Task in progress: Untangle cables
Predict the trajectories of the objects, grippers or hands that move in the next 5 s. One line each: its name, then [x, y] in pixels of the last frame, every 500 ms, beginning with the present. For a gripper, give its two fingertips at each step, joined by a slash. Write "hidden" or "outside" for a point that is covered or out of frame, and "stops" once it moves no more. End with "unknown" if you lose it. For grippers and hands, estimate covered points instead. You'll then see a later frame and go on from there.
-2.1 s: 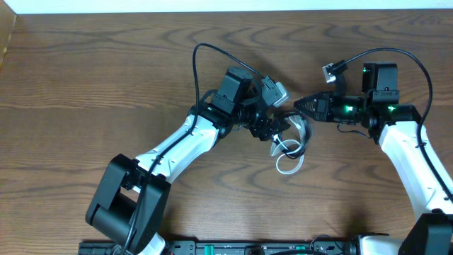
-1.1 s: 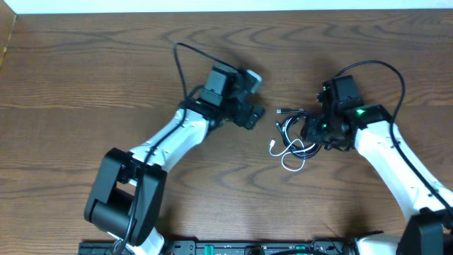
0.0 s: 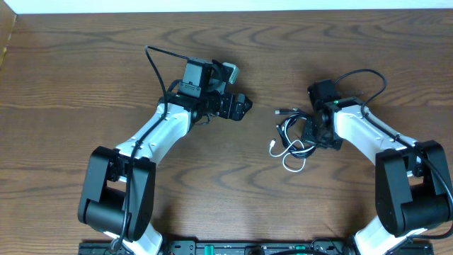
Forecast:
black cable: [301, 135] [288, 122] [280, 116] [272, 110] [270, 112] [281, 109] [278, 110] [274, 111] [276, 114] [258, 110] [258, 110]
white cable: [294, 145] [286, 134] [281, 128] [276, 123] [273, 125] [285, 123] [282, 123] [271, 123] [273, 124] [259, 116] [261, 116]
robot's left gripper: [227, 97]/[251, 105] [243, 104]/[263, 117] [242, 99]/[262, 113] [250, 95]/[270, 111] [259, 95]/[273, 107] [260, 99]/[270, 107] [261, 96]/[269, 104] [265, 103]/[266, 103] [262, 111]/[262, 112] [243, 101]/[244, 102] [252, 103]/[253, 104]
robot's right gripper: [315, 142]/[315, 142] [296, 121]/[296, 121] [288, 106]/[288, 106] [277, 106]/[277, 106] [276, 107]/[276, 107] [288, 103]/[288, 103] [286, 104]/[286, 104] [286, 104]/[286, 104] [311, 106]/[311, 106] [342, 109]/[342, 109] [288, 107]/[300, 105]

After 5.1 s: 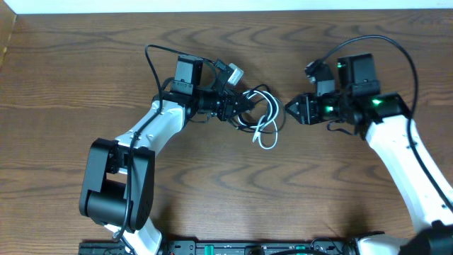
black cable: [258, 110] [262, 113] [261, 113] [260, 113] [259, 113] [256, 110] [261, 112] [267, 116] stops
white cable: [261, 116] [264, 120] [264, 120] [263, 119] [263, 119] [260, 117] [266, 120] [271, 123] stops
robot's left gripper: [252, 103]/[253, 104] [259, 107]/[259, 107] [260, 107]/[260, 107] [261, 107]/[261, 108] [263, 109]/[263, 109] [253, 105]/[254, 105] [257, 107]/[257, 107] [265, 111]/[265, 112] [265, 112]/[265, 112] [271, 117]/[271, 117] [273, 114]/[273, 114]
robot's right gripper: [285, 108]/[296, 106] [273, 114]/[282, 111] [273, 111]/[280, 109] [268, 110]/[276, 109] [273, 110]/[273, 110] [294, 97]/[294, 97] [295, 98]/[302, 97] [276, 108]/[287, 105] [280, 106]/[280, 106] [274, 105]/[282, 103] [276, 105]/[281, 104]

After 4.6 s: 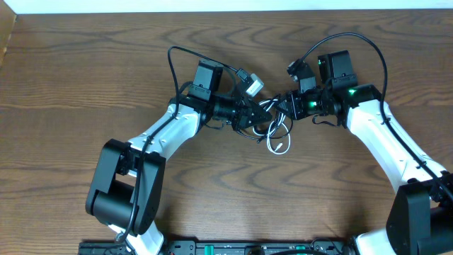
black cable: [265, 119] [266, 115] [267, 113] [264, 113] [247, 108] [249, 110] [261, 115] [258, 105] [243, 93] [227, 94] [210, 99]
white cable: [273, 125] [272, 122] [272, 120] [270, 118] [254, 112] [254, 113] [266, 118] [269, 109] [260, 100] [253, 101] [223, 94]
robot's left gripper: [271, 117]/[272, 117] [273, 113]/[273, 114] [274, 111]/[275, 112] [273, 110]/[274, 111] [248, 99]/[248, 100] [250, 105]/[250, 105] [261, 111]/[261, 111] [255, 106]/[255, 106] [226, 98]/[227, 98] [211, 94]/[212, 94] [206, 95]/[206, 95]
robot's right gripper: [275, 105]/[280, 104] [276, 105]/[281, 104] [277, 105]/[281, 103] [279, 108]/[279, 108] [323, 98]/[323, 98] [282, 98]/[298, 91] [277, 106]/[277, 106] [312, 103]/[312, 103] [346, 106]/[346, 106] [358, 110]/[358, 110] [359, 109]/[367, 113]

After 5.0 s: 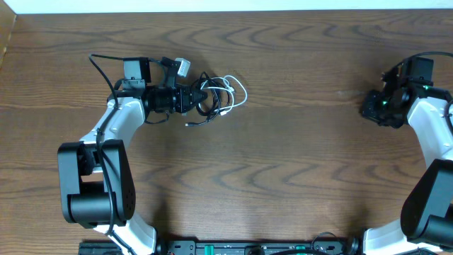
black cable: [210, 99] [232, 102] [249, 103] [258, 104] [259, 108] [257, 110] [258, 107] [272, 102] [302, 107] [314, 104] [314, 107]
white cable: [223, 94] [244, 97] [260, 99] [267, 101] [268, 106] [265, 109] [269, 103] [283, 98] [308, 108] [316, 107] [318, 107]
robot's left gripper: [206, 95]/[206, 95] [228, 100]/[229, 100] [249, 99]/[250, 100] [255, 102]/[255, 103] [260, 106]/[260, 106] [260, 106]/[260, 106] [256, 101]/[263, 110] [253, 100]/[262, 109] [254, 101]/[264, 110] [255, 108]/[265, 117] [268, 114]/[278, 130]
robot's right gripper: [359, 109]/[367, 113] [303, 113]/[313, 110] [274, 119]/[283, 113] [274, 113]/[284, 107] [267, 117]/[277, 111] [269, 120]/[269, 120] [272, 118]/[272, 118] [303, 90]/[303, 90] [335, 89]/[335, 89] [322, 79]/[322, 79] [331, 73]/[331, 73]

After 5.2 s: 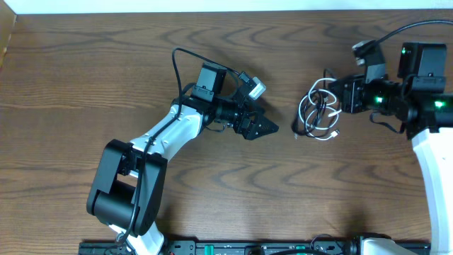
black cable: [313, 110] [333, 99] [317, 142] [314, 151] [314, 151] [314, 151] [313, 151] [315, 145] [311, 125] [305, 101] [304, 99]
white cable: [319, 109] [332, 93] [328, 132] [328, 140] [328, 140] [328, 140] [330, 140] [324, 125] [319, 109] [314, 88] [312, 89]
robot's left gripper: [265, 113]/[278, 129] [265, 112]/[278, 128] [266, 112]/[279, 129] [267, 114]/[280, 130] [266, 115]/[280, 131] [265, 115]/[280, 131] [264, 118]/[279, 134] [264, 119]/[279, 134] stops
robot's right gripper: [330, 86]/[330, 86] [361, 40]/[361, 40] [356, 87]/[356, 87] [352, 78]/[352, 78] [338, 114]/[339, 115] [325, 139]/[334, 143] [328, 139]/[331, 141] [321, 113]/[321, 113] [310, 81]/[310, 81] [310, 47]/[310, 47] [351, 91]/[358, 93]

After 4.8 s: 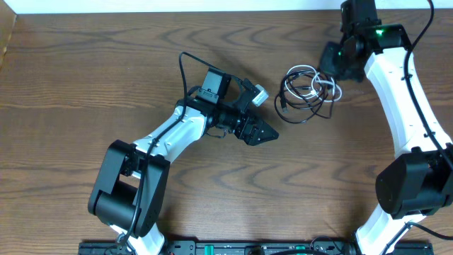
black cable: [304, 96] [304, 104] [302, 108] [302, 108] [302, 108] [305, 103] [308, 95] [309, 81] stops
white cable: [313, 84] [310, 97] [306, 101] [306, 101] [306, 101] [309, 90] [311, 80] stops
robot's right gripper: [332, 73]/[332, 73] [357, 82]/[377, 87] [322, 80]/[350, 83] [304, 94]/[326, 97] [307, 96]/[317, 97] [311, 97]/[311, 97] [323, 46]/[323, 46] [340, 29]/[340, 29] [318, 43]/[336, 45] [314, 56]/[327, 58] [320, 62]/[332, 64]

